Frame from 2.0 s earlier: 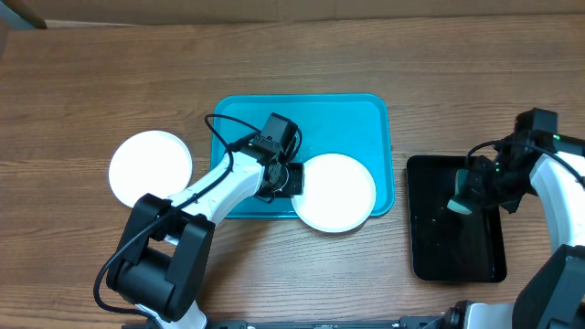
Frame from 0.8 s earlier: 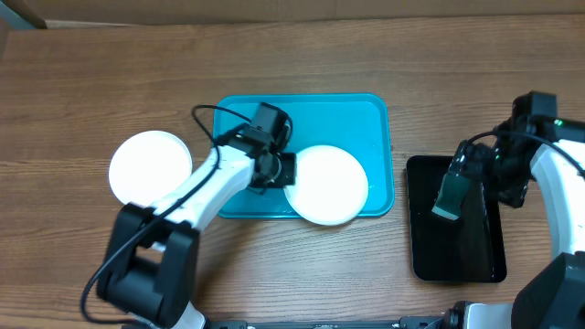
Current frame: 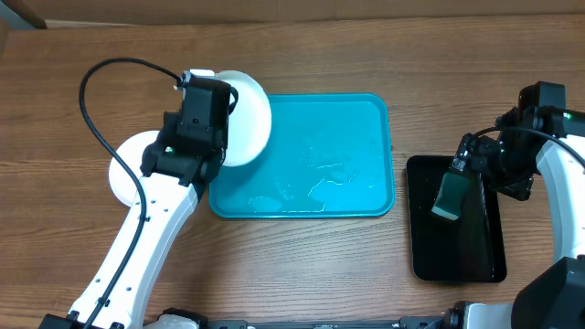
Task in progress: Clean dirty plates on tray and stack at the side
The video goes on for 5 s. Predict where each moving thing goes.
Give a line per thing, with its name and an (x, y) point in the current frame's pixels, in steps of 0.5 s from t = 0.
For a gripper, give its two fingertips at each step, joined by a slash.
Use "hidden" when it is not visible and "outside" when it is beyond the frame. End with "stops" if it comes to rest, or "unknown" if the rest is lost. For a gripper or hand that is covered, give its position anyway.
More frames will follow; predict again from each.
white plate: (233, 119) (247, 100) (236, 93) (242, 118) (227, 135) (169, 143) (148, 160) (151, 169) stops
robot's left gripper: (190, 116)/(190, 116) (211, 96)/(212, 96) (203, 93)/(203, 93) (206, 96)/(206, 96) (191, 138)/(191, 138) (114, 168)/(114, 168) (109, 180)/(109, 180) (98, 193)/(133, 162) (154, 184)/(197, 165) (164, 200)/(208, 188) (167, 211)/(213, 203)
robot's right gripper: (450, 169)/(494, 188) (450, 169)/(494, 188) (450, 170)/(494, 188) (450, 170)/(494, 189) (450, 170)/(494, 189) (450, 170)/(494, 189) (450, 170)/(494, 189) (447, 168)/(490, 187) (405, 152)/(446, 159) (417, 156)/(462, 161) (439, 184)/(491, 187)

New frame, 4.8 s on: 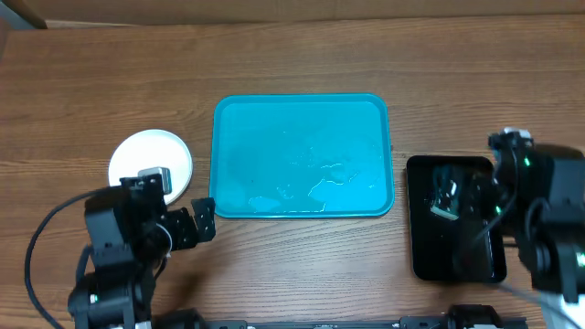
robot's left gripper: (167, 209)/(213, 201) (168, 211)/(213, 203) (168, 211)/(213, 203) (168, 212)/(214, 204) (168, 212)/(214, 204) (168, 212)/(214, 204) (168, 212)/(214, 204) (168, 212)/(214, 204) (168, 212)/(214, 204) (168, 212)/(214, 204) (178, 201)/(226, 203)
robot's right gripper: (435, 178)/(486, 182) (438, 183)/(490, 187) (443, 167)/(496, 170) (443, 180)/(498, 174) (436, 180)/(491, 170) (420, 189)/(468, 183) stops

